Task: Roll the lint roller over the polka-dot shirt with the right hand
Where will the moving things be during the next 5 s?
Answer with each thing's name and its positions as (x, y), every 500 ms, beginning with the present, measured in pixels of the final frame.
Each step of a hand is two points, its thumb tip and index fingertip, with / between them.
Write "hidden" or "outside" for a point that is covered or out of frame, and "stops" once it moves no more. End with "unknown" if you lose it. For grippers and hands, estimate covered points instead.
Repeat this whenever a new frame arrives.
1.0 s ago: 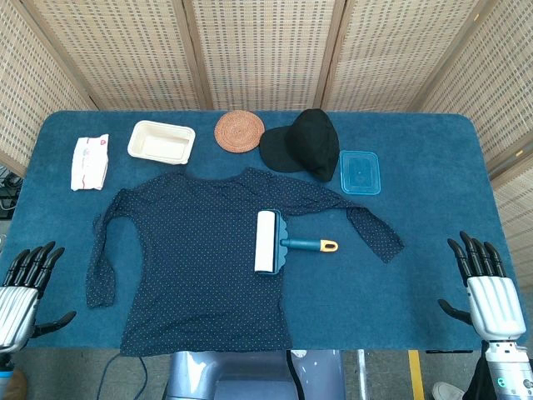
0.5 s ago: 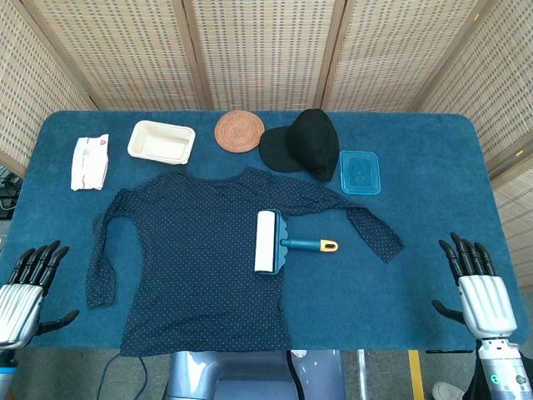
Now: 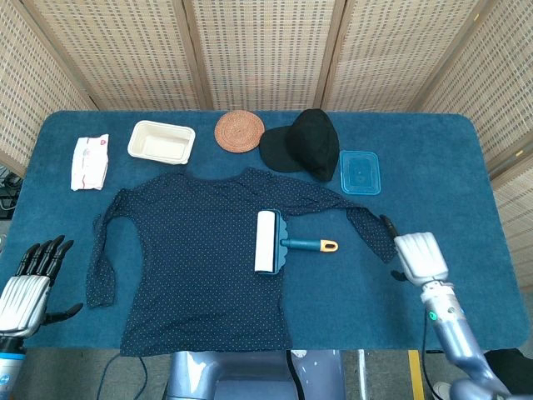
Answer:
teal lint roller with white roll: (285, 242) (285, 242) (285, 242) (285, 242) (284, 244) (279, 243) (263, 236) (235, 244) (226, 254) (249, 243) (266, 237)
left robot hand: (82, 304)/(72, 241) (80, 300)/(69, 237) (77, 298)/(65, 235) (76, 298)/(64, 234) (76, 297)/(63, 233) (76, 296)/(62, 232) (75, 294)/(61, 231) stops
right robot hand: (391, 273)/(381, 216) (324, 265)/(313, 212) (311, 256)/(301, 221) (301, 251)/(295, 231) (298, 251)/(294, 238) (292, 248)/(287, 235) (274, 238)/(267, 226) (246, 241)/(239, 228) (242, 248)/(239, 232) (266, 239)/(264, 223) (284, 233)/(282, 218)

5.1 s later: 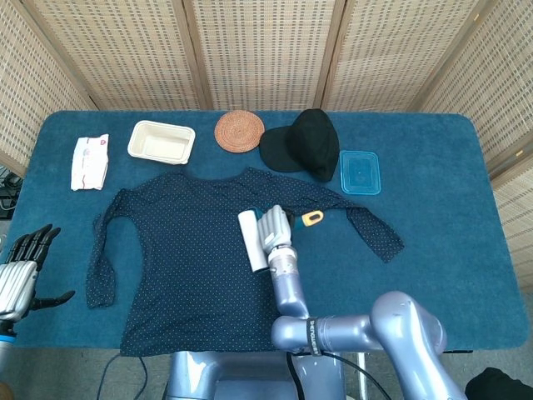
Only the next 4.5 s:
teal lint roller with white roll: (270, 236) (229, 258) (235, 250) (266, 231) (257, 242) (228, 266) (229, 265) (269, 244) (277, 242) (277, 242)
left robot hand: (74, 292)/(60, 228) (73, 291)/(58, 227) (74, 291)/(59, 228) (76, 292)/(62, 228) (76, 292)/(62, 228) (75, 292)/(61, 229) (76, 292)/(62, 229) (77, 293)/(64, 229) (79, 295)/(67, 232) (81, 298)/(69, 234)
right robot hand: (287, 232)/(286, 217) (245, 254)/(239, 238) (255, 251)/(245, 233) (284, 234)/(276, 215) (275, 244)/(266, 225) (249, 266)/(237, 249) (251, 267)/(237, 249) (289, 246)/(274, 223) (308, 245)/(271, 204) (322, 248)/(294, 194)

